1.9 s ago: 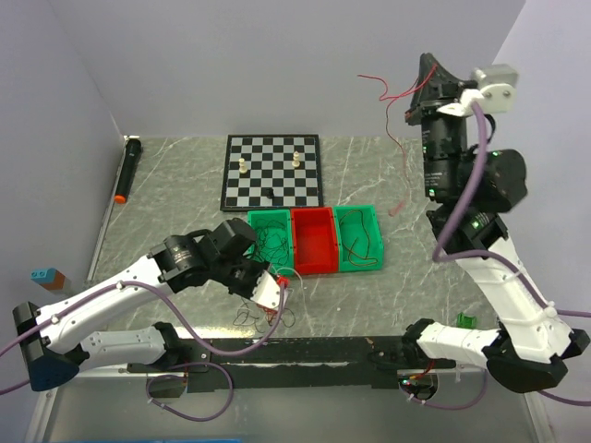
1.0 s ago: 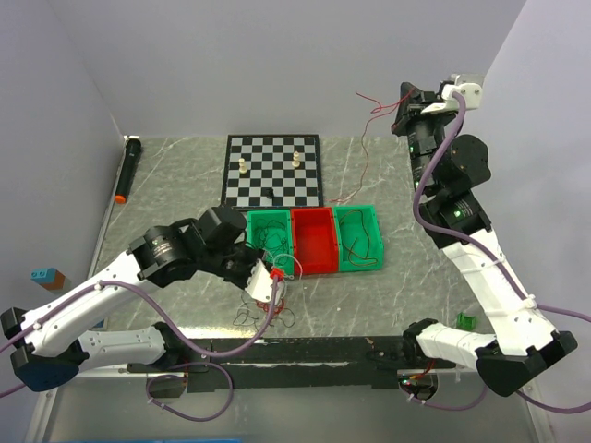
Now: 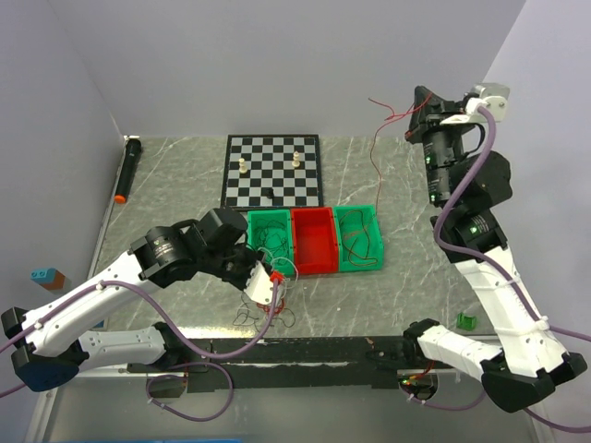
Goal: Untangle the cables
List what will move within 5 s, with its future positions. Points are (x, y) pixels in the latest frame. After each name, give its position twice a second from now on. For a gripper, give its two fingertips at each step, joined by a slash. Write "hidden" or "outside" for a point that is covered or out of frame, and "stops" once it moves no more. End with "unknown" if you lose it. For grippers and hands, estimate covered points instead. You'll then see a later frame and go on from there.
thin red cable: (378, 162) (372, 183) (359, 215) (358, 226) (357, 236) (356, 242) (356, 243) (356, 243) hidden hidden (356, 243)
white cable: (279, 270) (279, 270) (279, 270) (279, 270) (279, 270) (280, 270) (281, 270) (283, 278) (283, 267) (283, 257) (288, 250)
robot's left gripper: (267, 271)/(267, 271) (267, 271)/(267, 271) (267, 271)/(267, 271) (267, 272)/(267, 272) (268, 272)/(268, 272) (269, 270)/(269, 270) (272, 270)/(272, 270) (278, 270)/(278, 270) (285, 264)/(285, 264) (290, 259)/(290, 259) (290, 255)/(290, 259)
robot's right gripper: (420, 85)/(420, 85) (406, 113)/(406, 113) (384, 173)/(384, 173) (376, 199)/(376, 199) (370, 228)/(370, 228) (359, 235)/(362, 236) (352, 223)/(367, 228) (325, 229)/(336, 219) (288, 274)/(292, 257) (272, 254)/(284, 239) (278, 240)/(278, 240)

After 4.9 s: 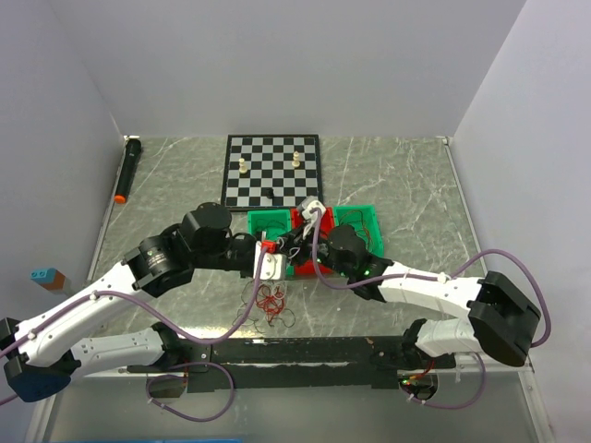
thin red cable: (271, 303) (279, 301) (284, 301) stops
white cable: (286, 253) (293, 243) (300, 234) (310, 228) (318, 212) (314, 212) (309, 225) (311, 233) stops
white cable: (272, 286) (281, 288) (289, 292) (294, 294) stops
robot's left gripper: (291, 259)/(291, 259) (277, 247)/(278, 286) (266, 270)/(267, 306) (270, 264)/(275, 297) (266, 278)/(265, 308) (264, 270)/(263, 302) (269, 256)/(268, 290) (269, 254)/(268, 290) (266, 263)/(264, 296) (268, 282)/(263, 305) (271, 287)/(264, 308)
robot's right gripper: (272, 243)/(277, 238) (287, 232)/(287, 232) (293, 213)/(293, 213) (297, 210)/(297, 210) (323, 177)/(323, 177) (322, 200)/(322, 200) (325, 222)/(325, 222) (314, 229)/(327, 228) (301, 254)/(314, 248) (288, 291)/(298, 282) (288, 294)/(294, 288)

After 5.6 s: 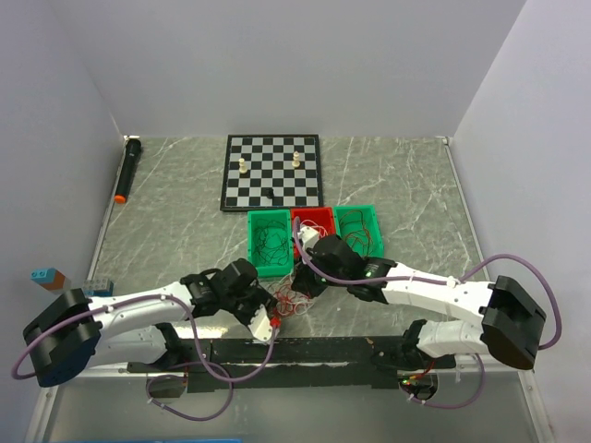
thin red cable: (288, 302) (290, 303) (291, 297) (304, 291) (318, 289) (329, 287) (334, 285) stops
white cable: (295, 297) (295, 298) (304, 274) (317, 254) (325, 247) (327, 233) (321, 217) (318, 215) (313, 218) (310, 224) (313, 231)
thin black cable: (268, 312) (270, 309) (260, 300) (253, 302) (253, 308) stops
robot's left gripper: (273, 300)/(263, 315) (276, 306)/(275, 307) (254, 308)/(254, 308) (241, 309)/(241, 309) (242, 287)/(235, 309) (273, 264)/(271, 297) (296, 266)/(293, 300) (262, 278)/(257, 305) (254, 262)/(251, 293) (250, 240)/(249, 275) (247, 235)/(249, 270)
robot's right gripper: (292, 287)/(292, 287) (290, 294)/(290, 294) (312, 262)/(312, 262) (339, 223)/(339, 223) (344, 197)/(344, 197) (329, 178)/(329, 178) (341, 163)/(341, 163) (314, 164)/(314, 164) (310, 172)/(310, 172) (312, 187)/(312, 187) (325, 190)/(325, 190)

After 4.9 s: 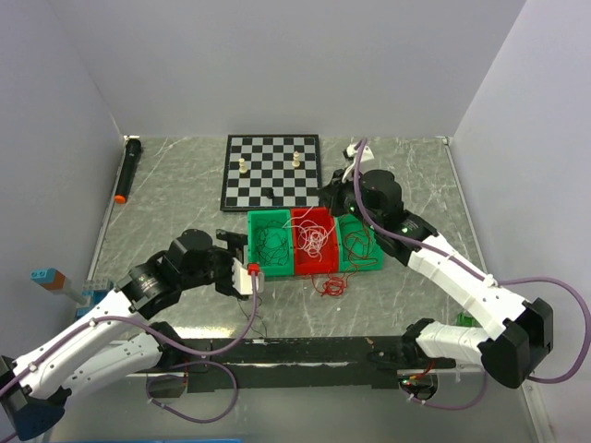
thin black cable: (253, 310) (252, 309) (253, 309) (254, 310) (255, 311) (254, 311) (253, 311) hidden hidden (272, 255) (270, 246)
robot's left gripper: (247, 237)/(248, 272) (248, 234)/(252, 269) (248, 238)/(251, 273) (247, 247)/(249, 282) (242, 267)/(239, 301) (245, 279)/(238, 312) (252, 286)/(238, 317) (261, 297)/(240, 323) (254, 320)/(251, 322) (288, 253)/(288, 253) (278, 214)/(278, 214)
robot's right gripper: (319, 190)/(319, 190) (336, 189)/(336, 189) (321, 201)/(321, 201) (307, 223)/(307, 223) (302, 227)/(311, 227) (310, 213)/(323, 213) (337, 211)/(350, 212) (339, 221)/(349, 221) (340, 223)/(347, 224) (342, 223)/(347, 223) (344, 222)/(347, 222)

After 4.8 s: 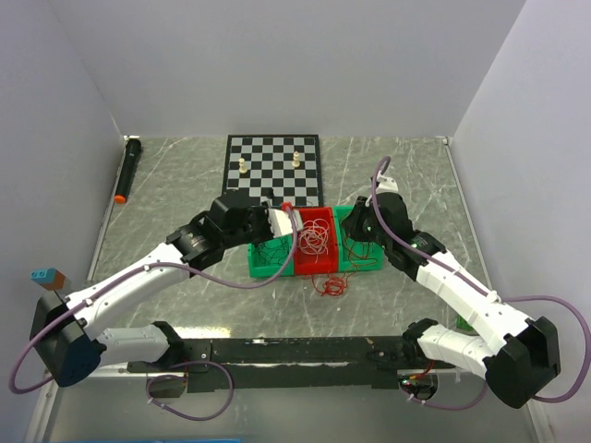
thin red cable: (334, 284) (334, 284) (334, 284) (334, 284) (334, 284) (334, 284) (334, 284) (330, 286) (316, 289) (310, 290) (333, 226)
robot's left gripper: (282, 220)/(282, 220) (280, 211)/(280, 211) (284, 220)/(284, 220) (267, 239)/(267, 239) (268, 241)/(268, 241) (269, 237)/(282, 245) (279, 224)/(298, 245) (268, 208)/(282, 236) (240, 194)/(259, 218) (232, 200)/(252, 223) (230, 203)/(250, 227)
robot's right gripper: (344, 222)/(347, 222) (344, 222)/(347, 222) (345, 222)/(347, 223) (346, 222)/(349, 223) (346, 223)/(348, 223) (347, 225)/(349, 225) (335, 239)/(351, 241) (326, 282)/(342, 281) (319, 291)/(319, 291) (319, 270)/(319, 270) (348, 208)/(348, 208)

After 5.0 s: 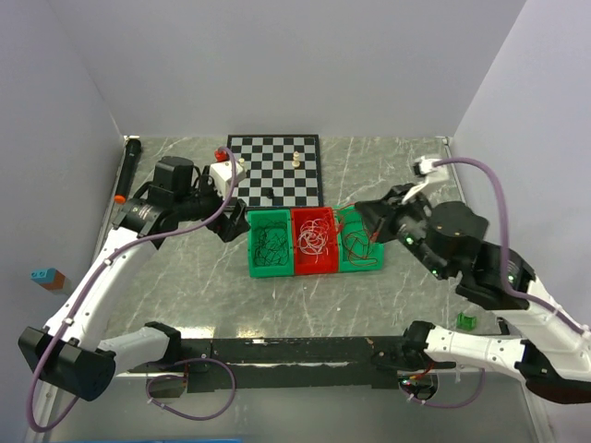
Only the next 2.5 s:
thin red cable: (334, 222) (358, 214) (354, 217) (361, 230) (358, 239) (357, 243)
robot's left gripper: (230, 204)/(250, 227) (227, 203)/(248, 226) (225, 202)/(246, 225) (225, 203)/(246, 226) (222, 201)/(244, 224) (207, 202)/(234, 216)
robot's right gripper: (353, 202)/(353, 202) (377, 181)/(377, 181) (376, 192)/(376, 192) (374, 203)/(374, 203) (366, 223)/(366, 223) (349, 212)/(377, 219)

